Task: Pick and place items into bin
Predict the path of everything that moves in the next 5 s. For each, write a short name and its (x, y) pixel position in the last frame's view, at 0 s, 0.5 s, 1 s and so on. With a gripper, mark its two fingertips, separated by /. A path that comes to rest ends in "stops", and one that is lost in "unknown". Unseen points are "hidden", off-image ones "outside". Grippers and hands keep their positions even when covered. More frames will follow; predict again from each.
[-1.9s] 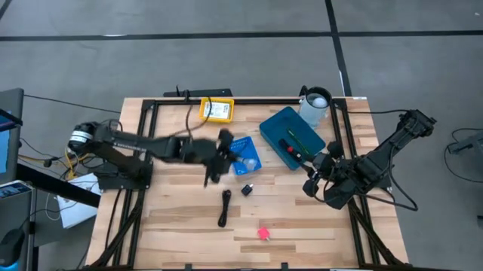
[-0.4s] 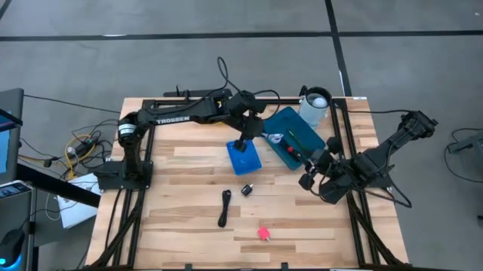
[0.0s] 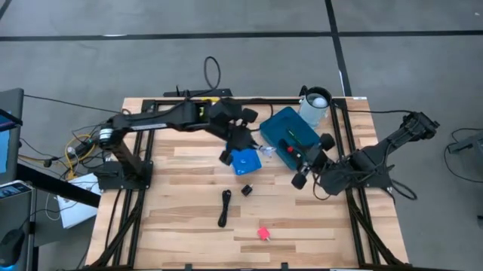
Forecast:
white coiled cable: (266, 151) (265, 150) (266, 162) (265, 163) (265, 163) (265, 163) (265, 162) (267, 158) (278, 137) (284, 133) (284, 138)
robot's left gripper: (258, 147)/(257, 147) (258, 148)/(258, 148) (259, 158)/(259, 159) (259, 158)/(259, 159) (259, 159)/(259, 159) (259, 158)/(259, 159) (259, 159)/(258, 162) (257, 156)/(253, 168) (239, 160)/(235, 173) (234, 162)/(230, 175) (235, 166)/(230, 179)
robot's right gripper: (286, 152)/(291, 144) (276, 159)/(281, 147) (263, 156)/(267, 143) (263, 166)/(265, 153) (263, 169)/(264, 156) (261, 168)/(261, 161) (261, 164)/(261, 161) (261, 162)/(261, 159) (273, 136)/(274, 134) (288, 137)/(289, 135) (285, 139)/(288, 135)

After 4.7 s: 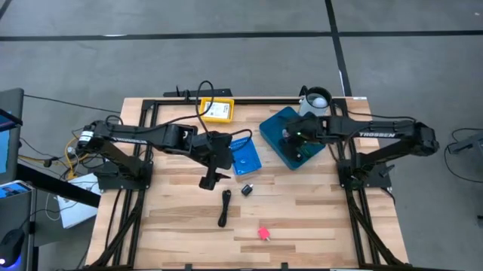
white coiled cable: (285, 134) (283, 140) (281, 146) stops
black bundled cable: (224, 209) (224, 209) (224, 209) (224, 209) (224, 209) (224, 209) (224, 209) (226, 208) (231, 207) (235, 200) (234, 167)
robot's left gripper: (235, 163)/(231, 176) (235, 168)/(229, 181) (222, 186)/(214, 197) (217, 194)/(207, 203) (225, 193)/(216, 201) (229, 197)/(218, 202) (231, 202)/(220, 205) (231, 202)/(224, 204) (229, 201)/(228, 202) (232, 195)/(231, 195) (232, 161)/(232, 162)
robot's right gripper: (286, 138)/(288, 135) (284, 139)/(289, 133) (288, 142)/(293, 134) (292, 150)/(295, 143) (294, 151)/(297, 145) (296, 157)/(299, 150) (298, 161)/(300, 154) (298, 161)/(300, 155) (297, 162)/(299, 156) (290, 162)/(293, 157) (278, 165)/(279, 158)

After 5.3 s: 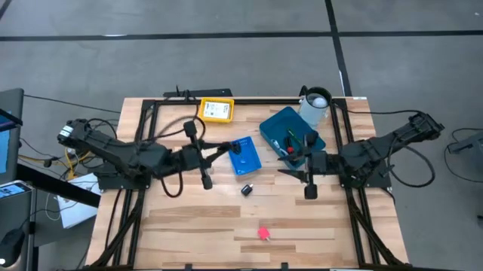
black bundled cable: (233, 148) (243, 151) (252, 155) (253, 157) (254, 157) (254, 157) (266, 147) (278, 136) (288, 129) stops
robot's left gripper: (230, 145)/(230, 146) (243, 152)/(244, 153) (253, 154)/(253, 155) (253, 155)/(254, 157) (253, 156)/(254, 158) (254, 157)/(254, 159) (252, 155)/(254, 164) (250, 163)/(252, 173) stops
robot's right gripper: (277, 169)/(277, 160) (278, 170)/(278, 158) (266, 170)/(266, 152) (244, 162)/(246, 144) (239, 156)/(239, 154) (240, 156)/(241, 155) (259, 142)/(259, 140) (277, 106)/(278, 105) (279, 109)/(279, 108) (288, 120)/(288, 119) (286, 121)/(288, 117)

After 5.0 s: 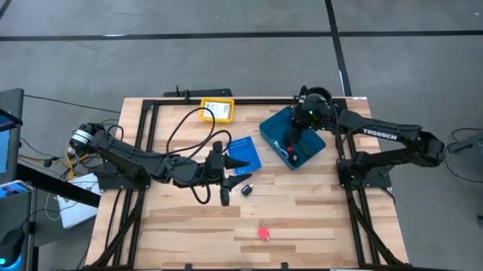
robot's left gripper: (250, 164)/(252, 173) (250, 165)/(252, 174) (249, 165)/(251, 174) (249, 165)/(251, 174) (230, 152)/(232, 161) (213, 146)/(215, 155) (210, 151)/(211, 160) (210, 158)/(210, 167) stops
robot's right gripper: (286, 121)/(288, 117) (283, 129)/(288, 119) (289, 176)/(288, 164) (287, 195)/(290, 185) (276, 215)/(282, 206) (257, 226)/(263, 215) (257, 233)/(265, 223) (259, 236)/(268, 227) (259, 241)/(269, 233) (262, 239)/(268, 233) (258, 230)/(264, 224)

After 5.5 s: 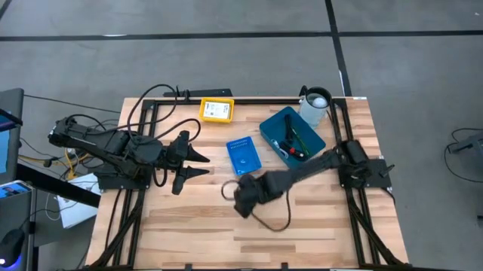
robot's left gripper: (210, 161)/(210, 170) (210, 161)/(210, 170) (209, 162)/(209, 171) (208, 162)/(208, 171) (215, 171)/(216, 179) (233, 187)/(235, 195) (243, 191)/(247, 200) (243, 182)/(248, 192) stops
robot's right gripper: (248, 201)/(254, 194) (243, 167)/(249, 161) (241, 160)/(248, 154) (243, 163)/(250, 154) (283, 161)/(287, 151) (294, 162)/(296, 152) (297, 163)/(298, 152) (309, 157)/(310, 147) (313, 156)/(313, 146) stops

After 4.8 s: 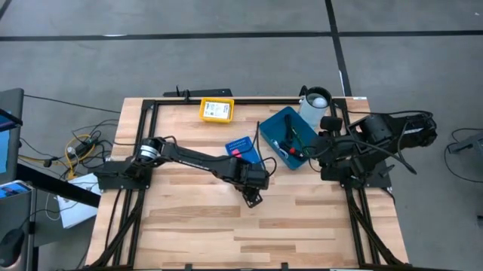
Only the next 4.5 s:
robot's left gripper: (247, 182)/(252, 191) (246, 186)/(251, 195) (245, 187)/(251, 196) (249, 190)/(254, 199) (248, 189)/(254, 198) (249, 187)/(254, 196) (246, 194)/(251, 202) (246, 193)/(251, 202) (254, 187)/(256, 192) (242, 160)/(245, 166)

